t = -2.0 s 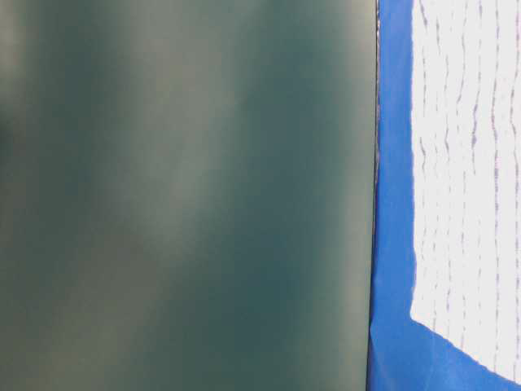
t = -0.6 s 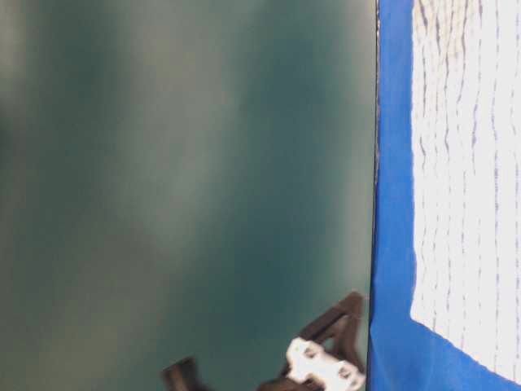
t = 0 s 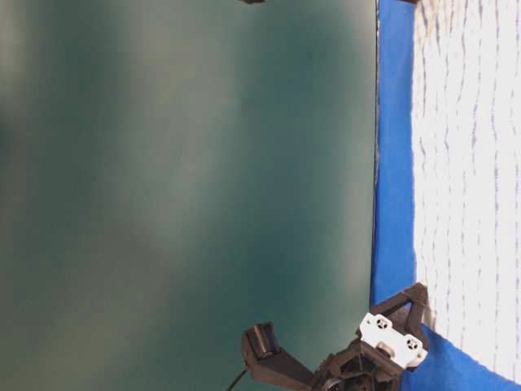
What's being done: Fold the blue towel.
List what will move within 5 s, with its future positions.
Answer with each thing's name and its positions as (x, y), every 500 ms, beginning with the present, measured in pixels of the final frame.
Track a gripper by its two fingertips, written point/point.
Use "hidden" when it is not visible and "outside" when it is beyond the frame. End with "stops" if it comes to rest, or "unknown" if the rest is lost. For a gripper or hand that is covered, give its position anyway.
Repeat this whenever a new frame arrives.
white towel with blue stripes: (471, 167) (469, 167) (455, 167) (447, 167) (474, 167) (490, 174) stops
robot's left gripper: (401, 310)/(422, 284) (419, 301)/(421, 298) (385, 297)/(387, 295) (364, 294)/(366, 292) (418, 311)/(422, 311) (505, 364)/(511, 367) (512, 373)/(518, 377) (464, 350)/outside (391, 330)/(426, 338) (432, 332)/(471, 335) (458, 334)/(494, 333)
robot's right gripper: (416, 5)/outside outside (381, 3)/outside outside outside outside outside outside outside outside outside

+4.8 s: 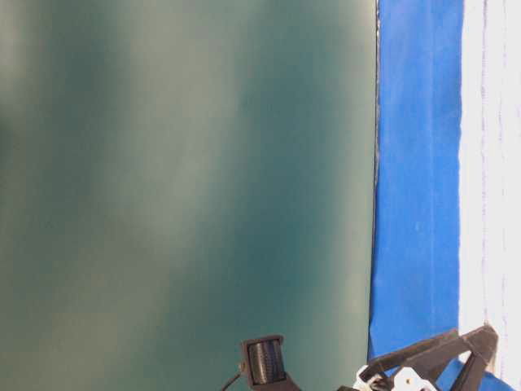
white towel with blue stripes: (493, 175) (491, 177) (488, 178) (454, 176) (427, 169) (416, 135) (393, 46) (384, 19) (417, 20) (443, 64) (460, 106)
robot's left gripper: (455, 334)/(496, 332) (472, 336)/(484, 336) (474, 339)/(480, 338) (369, 329)/(373, 329) (358, 308)/(362, 309) (364, 206)/(369, 207) outside outside outside (480, 14)/(488, 7) (492, 48)/(505, 39)
robot's right gripper: outside outside outside outside outside (281, 29)/(277, 23) (274, 89)/(269, 82) (268, 71)/(264, 63) (287, 73)/(282, 66) (322, 141)/(317, 133) (324, 150)/(318, 142)

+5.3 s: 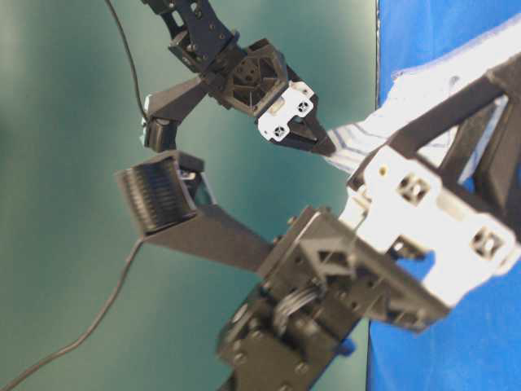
white towel with blue stripes: (466, 122) (468, 132) (468, 132) (468, 132) (468, 132) (468, 132) (468, 132) (468, 132) (459, 133) (457, 133) (473, 123)
robot's left gripper: (487, 77)/outside (384, 220)/(410, 227) (291, 251)/(293, 243) (299, 250)/(304, 237) (314, 218)/(327, 195) (378, 203)/(396, 176) (390, 201)/(405, 177) (400, 187)/(402, 185) (361, 184)/(362, 181) (369, 184)/(371, 181) (456, 190)/(460, 189)
robot's right gripper: (329, 161)/(311, 137) (305, 146)/(289, 123) (298, 64)/(283, 54) (306, 31)/(291, 30) (331, 73)/(315, 55) (382, 105)/(363, 84) (409, 99)/(390, 79) (402, 94)/(394, 86) (377, 101)/(370, 93) (365, 89)/(357, 82) (423, 39)/(414, 39)

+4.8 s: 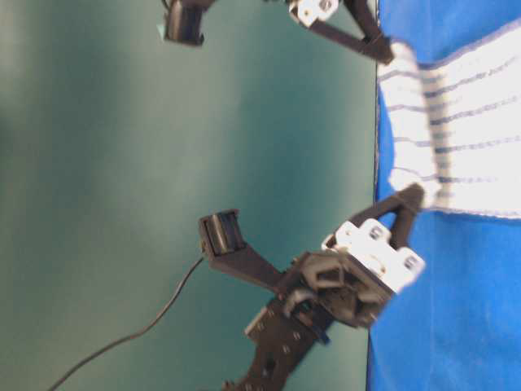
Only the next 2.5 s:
white towel with blue stripes: (463, 129) (485, 116) (492, 122) (492, 124) stops
robot's left gripper: (413, 188)/(415, 187) (515, 190)/(519, 190) outside outside (417, 213)/(453, 222) (279, 333)/(292, 355)
robot's right gripper: (389, 59)/(380, 55) (468, 16)/(455, 21) outside/(492, 5) (519, 9)/(498, 18) (463, 13)/(424, 28) outside

